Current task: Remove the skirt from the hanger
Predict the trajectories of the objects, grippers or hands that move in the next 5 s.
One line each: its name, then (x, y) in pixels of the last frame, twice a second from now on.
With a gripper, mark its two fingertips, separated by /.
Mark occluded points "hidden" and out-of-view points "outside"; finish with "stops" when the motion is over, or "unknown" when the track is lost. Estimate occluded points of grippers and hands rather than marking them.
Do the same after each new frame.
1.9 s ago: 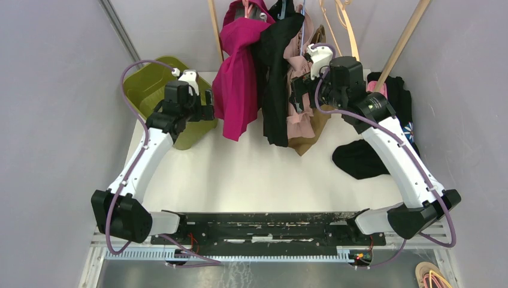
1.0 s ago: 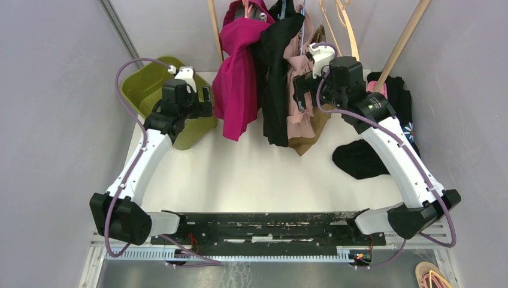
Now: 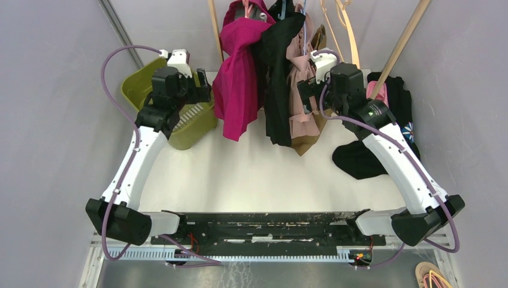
magenta garment: (239, 70) (239, 70) (239, 70) (239, 70) (241, 69) (247, 68) (248, 68) (248, 68) (249, 67) (247, 65) (246, 64)
robot's left gripper: (188, 88)/(210, 87) (179, 40)/(202, 40) (191, 69)/(212, 68) (190, 91)/(211, 90) (207, 93)/(226, 94) (241, 105)/(259, 109) (234, 100)/(253, 104) (233, 102)/(252, 106) (232, 104)/(251, 108) (225, 106)/(245, 111) (217, 106)/(237, 112)
robot's right gripper: (304, 98)/(329, 87) (303, 96)/(328, 85) (311, 88)/(329, 80) (300, 53)/(324, 43) (259, 44)/(280, 34) (247, 34)/(270, 24) (241, 34)/(263, 26) (235, 30)/(257, 22) (237, 31)/(256, 25) (240, 37)/(257, 32) (241, 36)/(252, 33)

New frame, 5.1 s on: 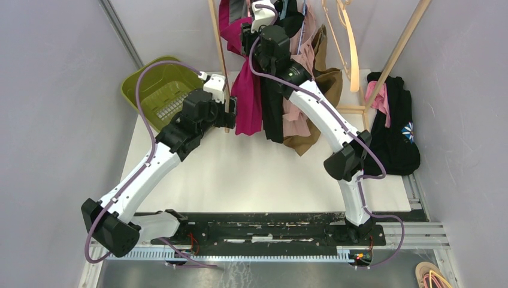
robot's left gripper: (215, 106)/(236, 112) (208, 109)/(230, 114) (207, 110)/(229, 115) (209, 111)/(230, 116) (209, 111)/(231, 116) (211, 114)/(232, 119) (210, 114)/(231, 120) (209, 115)/(230, 121) (207, 115)/(228, 121) (202, 118)/(224, 123) (202, 118)/(223, 123)
robot's right gripper: (242, 36)/(253, 33) (243, 34)/(254, 31) (242, 32)/(253, 29) (244, 24)/(255, 20) (250, 13)/(250, 13) (243, 20)/(256, 15) (239, 4)/(252, 1) (236, 12)/(247, 10) (238, 17)/(248, 16) (243, 18)/(249, 17) (250, 4)/(250, 4)

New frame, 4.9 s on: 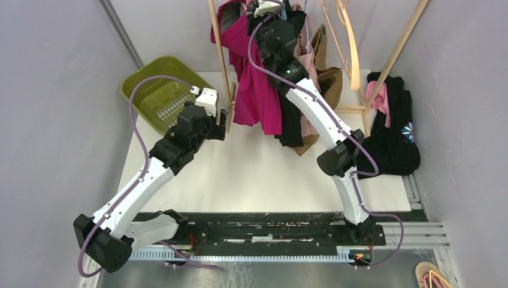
brown skirt: (315, 94) (316, 93) (317, 93) (317, 93) (318, 92) (318, 92) (319, 92) (319, 90) (317, 87) (318, 82) (318, 79)
light wooden hanger: (343, 36) (343, 36) (343, 36) (343, 36) (343, 36) (343, 36) (342, 36) (339, 36) (335, 35) (331, 33) (328, 31)
robot's left gripper: (202, 118)/(223, 123) (202, 119)/(224, 124) (205, 124)/(226, 130) (208, 126)/(229, 132) stops
robot's right gripper: (250, 5)/(250, 5) (233, 14)/(256, 6) (243, 31)/(254, 25) (290, 36)/(316, 29) (331, 21)/(361, 16) (342, 28)/(371, 22) (340, 26)/(366, 22) (345, 26)/(349, 26) (338, 26)/(341, 26) (338, 19)/(341, 19) (334, 18)/(336, 18)

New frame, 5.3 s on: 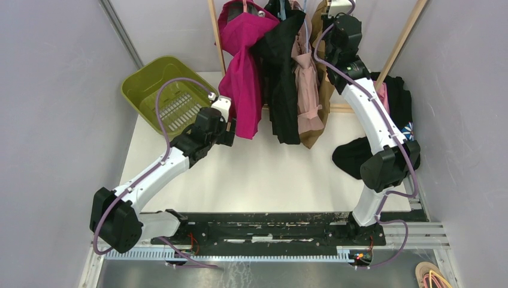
brown skirt: (318, 78) (318, 78) (318, 78) (320, 78) (325, 77) (332, 74) (339, 71) (337, 74) (333, 78) (329, 94) (330, 119)
light wooden hanger: (328, 30) (328, 30) (328, 30) (330, 29) (336, 27) (345, 26) (349, 29) (345, 34) (342, 41) (350, 53) (363, 71)
robot's left gripper: (211, 127)/(231, 132) (212, 127)/(232, 133) (213, 127)/(233, 133) (214, 126)/(233, 132) (212, 128)/(232, 134) (215, 130)/(233, 137) (216, 130)/(234, 136) (218, 130)/(236, 137) (219, 131)/(237, 137) (217, 127)/(235, 133) (221, 108)/(240, 116)
robot's right gripper: (335, 15)/(338, 15) (334, 14)/(337, 14) (334, 10)/(337, 10) (333, 10)/(336, 9) (336, 8)/(338, 7) (350, 3)/(353, 3) (351, 5)/(354, 5) (348, 3)/(350, 2) (338, 24)/(340, 24) (356, 48)/(360, 47) (362, 75)/(366, 74)

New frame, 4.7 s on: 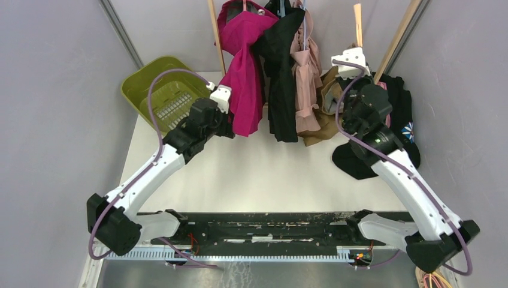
brown skirt: (329, 108) (331, 128) (324, 148) (320, 154) (310, 155) (296, 158) (290, 159) (288, 159) (283, 161) (271, 161) (252, 159)
light wooden hanger: (360, 62) (365, 79) (350, 97) (340, 101) (320, 102) (301, 100) (295, 99) (296, 100) (293, 99) (287, 97) (279, 93)
magenta garment: (244, 67) (245, 64) (253, 64) (252, 64) (243, 64) (236, 63) stops
plain black garment: (280, 71) (281, 71) (282, 72) (279, 71) (271, 69) (265, 67) (264, 65) (264, 65) (266, 64) stops
pale pink ruffled skirt: (306, 73) (306, 74) (305, 71) (303, 66) (299, 63) (295, 63) (294, 64) (295, 63) stops
robot's left gripper: (217, 117)/(236, 123) (233, 101)/(252, 110) (270, 89)/(287, 107) (230, 122)/(250, 135) (198, 124)/(223, 132) (234, 103)/(257, 116) (245, 97)/(265, 112) (258, 104)/(276, 117) (267, 108)/(268, 109) (259, 101)/(260, 102) (253, 96)/(253, 96)
robot's right gripper: (361, 66)/(365, 65) (369, 77)/(373, 76) (356, 94)/(359, 93) (347, 99)/(351, 97) (327, 96)/(330, 94) (309, 96)/(311, 93) (309, 95)/(311, 92) (310, 96)/(312, 94) (308, 96)/(310, 93) (303, 94)/(305, 92) (292, 93)/(294, 91)

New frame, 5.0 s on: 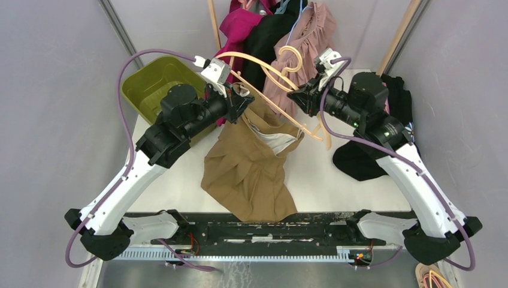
brown skirt: (251, 159) (248, 154) (244, 154) (240, 150) (242, 147) (228, 146) (217, 118) (204, 91) (182, 84) (181, 89) (180, 94)
light wooden hanger: (278, 93) (267, 93) (258, 91) (256, 92) (251, 91) (252, 87) (265, 75) (278, 63) (286, 57) stops
magenta garment: (237, 59) (233, 56) (234, 51) (231, 48) (229, 47) (233, 46) (238, 48) (237, 52) (236, 56) (236, 60) (236, 64)
plain black garment: (265, 60) (267, 56) (268, 49) (267, 46) (266, 46) (266, 50) (267, 57) (278, 64) (294, 70) stops
pale pink ruffled skirt: (298, 60) (304, 56) (306, 53) (308, 50) (307, 50) (311, 50) (306, 60) (304, 65) (310, 60) stops
robot's left gripper: (253, 96)/(254, 96) (256, 93)/(257, 93) (246, 93)/(247, 94) (253, 84)/(254, 84) (258, 79)/(258, 80) (218, 80)/(219, 81) (207, 43)/(209, 43) outside outside outside (149, 12)/(149, 12)
robot's right gripper: (289, 92)/(291, 90) (274, 97)/(276, 95) (274, 97)/(276, 95) (266, 104)/(268, 102) (256, 102)/(258, 100) (266, 97)/(268, 95) (278, 93)/(281, 92) (301, 84)/(304, 82) (301, 79)/(304, 77) (300, 75)/(303, 74) (303, 74)/(305, 72)

